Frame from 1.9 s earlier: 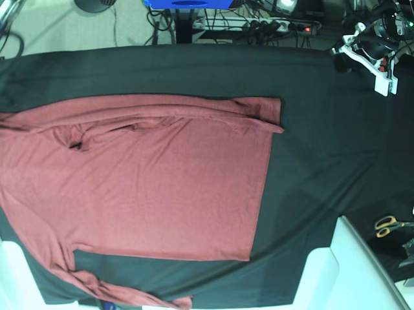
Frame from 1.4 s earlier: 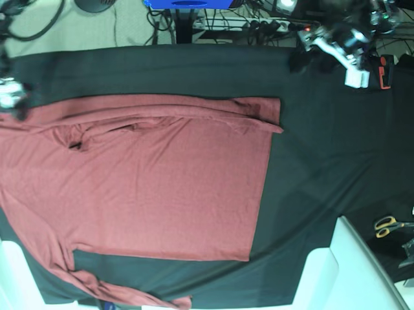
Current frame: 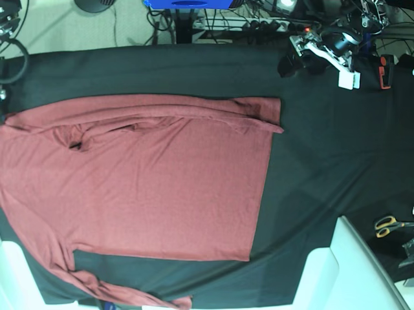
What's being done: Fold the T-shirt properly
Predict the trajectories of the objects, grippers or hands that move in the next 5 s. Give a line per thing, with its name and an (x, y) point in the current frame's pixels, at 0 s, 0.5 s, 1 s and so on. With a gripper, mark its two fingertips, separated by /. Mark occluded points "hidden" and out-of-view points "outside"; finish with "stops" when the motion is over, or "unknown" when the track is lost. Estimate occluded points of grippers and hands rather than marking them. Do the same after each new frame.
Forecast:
red long-sleeved T-shirt: (133, 182) (133, 182) (133, 182) (133, 182) (133, 182) (135, 182) (137, 181) (140, 169) (141, 156) (141, 150) (141, 149)
robot's left gripper: (312, 74)/(285, 75) (288, 90)/(263, 94) (281, 101)/(266, 105) (277, 106)/(270, 110) (278, 111)/(272, 116) (270, 120)/(269, 120) (289, 111)/(289, 111) (294, 97)/(293, 98) (297, 81)/(297, 81) (301, 80)/(300, 81) (308, 84)/(307, 84)

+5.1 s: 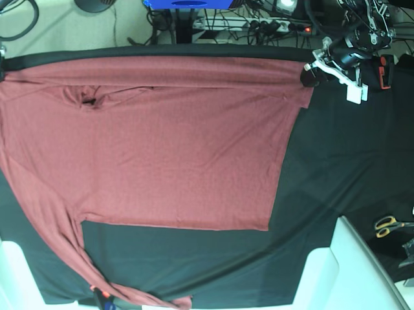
robot's left gripper: (309, 84)/(308, 84) (308, 78)/(307, 79) (310, 78)/(306, 79) (329, 71)/(305, 78) (376, 69)/(353, 77) (375, 87)/(372, 88) (374, 85)/(374, 85) stops
robot's right gripper: outside outside outside outside outside outside outside (5, 160)/outside outside outside (10, 127)/(9, 126)

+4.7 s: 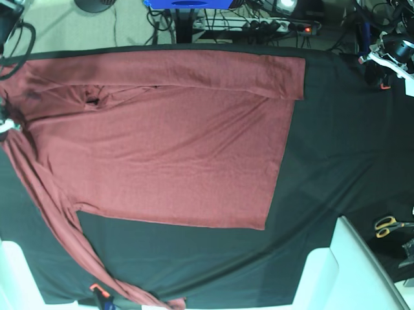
red long-sleeved T-shirt: (142, 143) (145, 143) (147, 142) (149, 142) (149, 142) (148, 142) (147, 143) (146, 143) (146, 143) (147, 141) (149, 137)
robot's left gripper: (371, 83)/(371, 83) (371, 84)/(371, 84) (359, 86)/(359, 86) (360, 85)/(360, 85) (360, 86)/(360, 86) (359, 92)/(359, 92) (341, 125)/(341, 125) (345, 145)/(323, 148) (294, 168)/(272, 174) (265, 163)/(264, 164) (292, 147)/(291, 148)
robot's right gripper: (1, 141)/(0, 141) (10, 120)/(9, 119) (12, 145)/outside (24, 162)/(10, 153) (31, 155)/(20, 149) (19, 163)/(19, 162) (14, 172)/(13, 172) stops

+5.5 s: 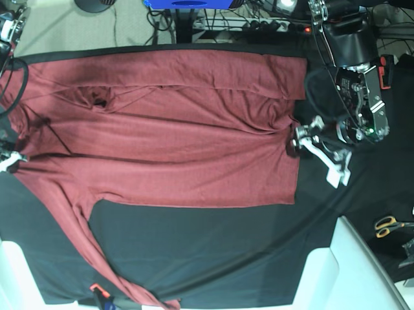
red long-sleeved T-shirt: (149, 136) (149, 136) (149, 136) (149, 136) (149, 136) (150, 138) (151, 141) (151, 143) stops
robot's left gripper: (312, 153)/(290, 155) (318, 174)/(296, 183) (310, 187)/(289, 198) (289, 195)/(272, 203) (292, 199)/(288, 201) (293, 224)/(293, 224) (296, 225)/(295, 225) (297, 238)/(297, 238) (291, 242)/(290, 242) (286, 248)/(285, 248) (279, 229)/(279, 230)
robot's right gripper: (14, 174)/(14, 173) (15, 174)/(14, 173) (13, 174)/(12, 174) (13, 174)/(12, 174) (12, 178)/(12, 178) (11, 192)/(11, 192) (12, 195)/(12, 195) (18, 215)/(17, 215) (9, 220)/(8, 220) (4, 213)/(3, 213) (10, 204)/(9, 203)

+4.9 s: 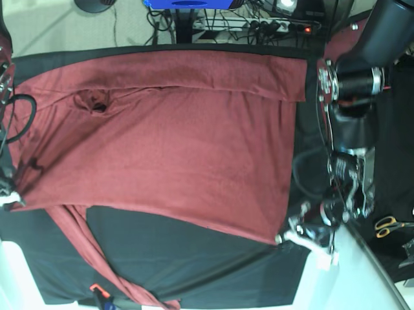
red long-sleeved T-shirt: (152, 145) (150, 142) (148, 138) (146, 134) (144, 129) (143, 127) stops
robot's left gripper: (282, 244)/(282, 244) (270, 208)/(270, 208) (278, 187)/(278, 187) (281, 165)/(281, 165) (293, 152)/(293, 152) (292, 142)/(292, 142) (302, 143)/(301, 143) stops
robot's right gripper: (7, 210)/(7, 210) (15, 191)/(15, 190) (11, 188)/(10, 188) (10, 175)/(9, 175) (2, 166)/(2, 165) (4, 158)/(3, 158) outside (9, 172)/outside (31, 191)/(15, 187) (30, 179)/(15, 174) (26, 181)/(11, 175)

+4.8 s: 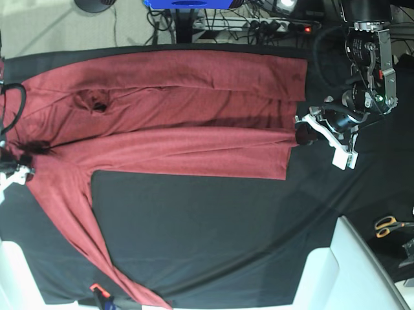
red long-sleeved T-shirt: (146, 127) (146, 127) (147, 127) (146, 128) (146, 128) (147, 128) (147, 128) (147, 129) (149, 134) stops
robot's left gripper: (301, 143)/(301, 143) (301, 141)/(301, 141) (302, 147)/(301, 147) (302, 153)/(302, 153) (302, 151)/(302, 151) (302, 151)/(302, 151) (302, 151)/(302, 151) (304, 166)/(304, 166) (307, 194)/(306, 194) (307, 194)/(307, 194) (316, 195)/(315, 195)
robot's right gripper: (30, 182)/(15, 176) (35, 180)/(20, 174) (23, 191)/(22, 191) (23, 187)/(14, 184) (34, 199)/(16, 193) (36, 188)/(19, 182) (27, 187)/(26, 187) (25, 206)/(25, 206) (22, 222)/(21, 222) (23, 235)/(22, 235) (34, 225)/(33, 224)

